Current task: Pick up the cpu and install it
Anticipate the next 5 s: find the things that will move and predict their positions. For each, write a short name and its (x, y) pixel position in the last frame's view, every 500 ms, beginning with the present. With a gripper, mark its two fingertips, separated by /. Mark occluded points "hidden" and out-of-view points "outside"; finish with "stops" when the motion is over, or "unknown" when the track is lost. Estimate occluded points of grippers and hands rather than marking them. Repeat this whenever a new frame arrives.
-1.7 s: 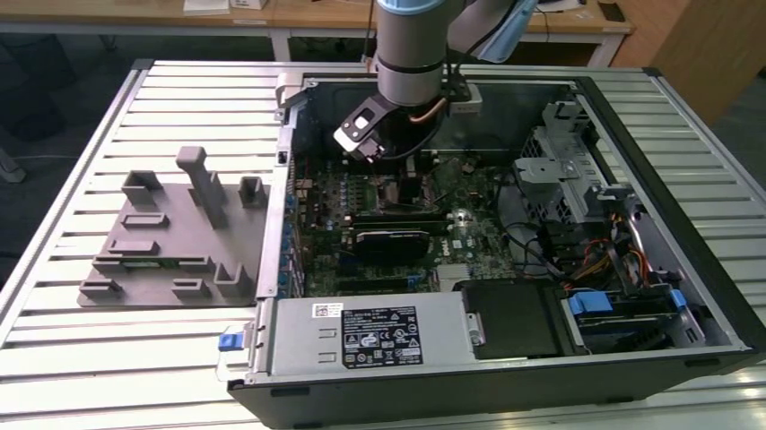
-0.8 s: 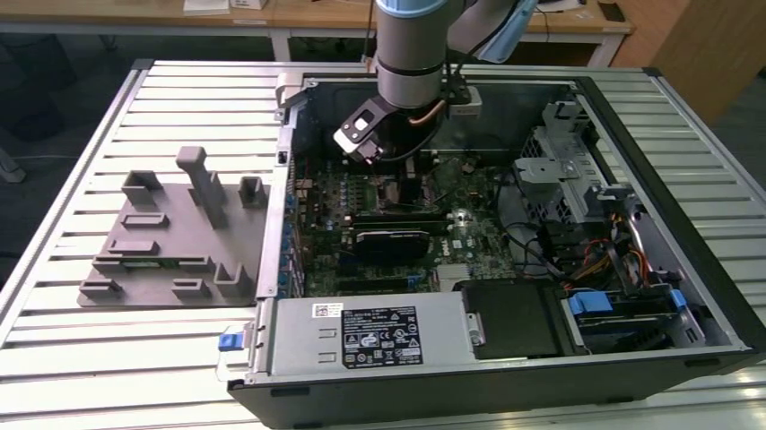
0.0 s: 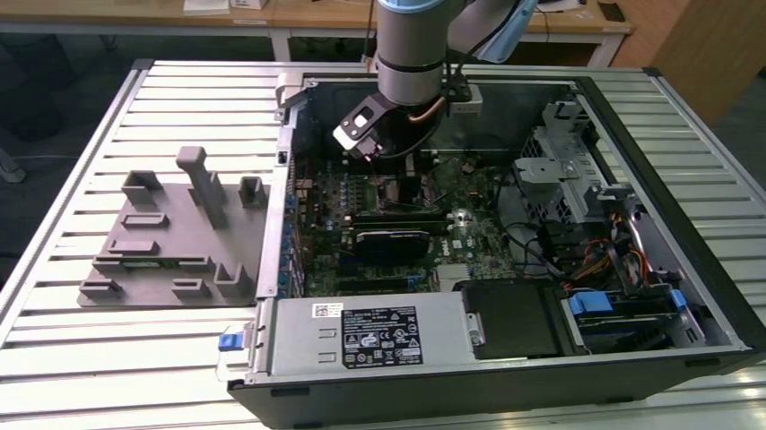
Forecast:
gripper: (401, 207)/(400, 186) (402, 207)/(400, 186) (402, 207)/(399, 186) (402, 207)/(399, 186) (402, 208)/(399, 187) (402, 209)/(399, 188) (402, 209)/(399, 188) (403, 207)/(399, 183) (404, 198)/(401, 173) (407, 180)/(403, 155) (409, 171)/(405, 146)

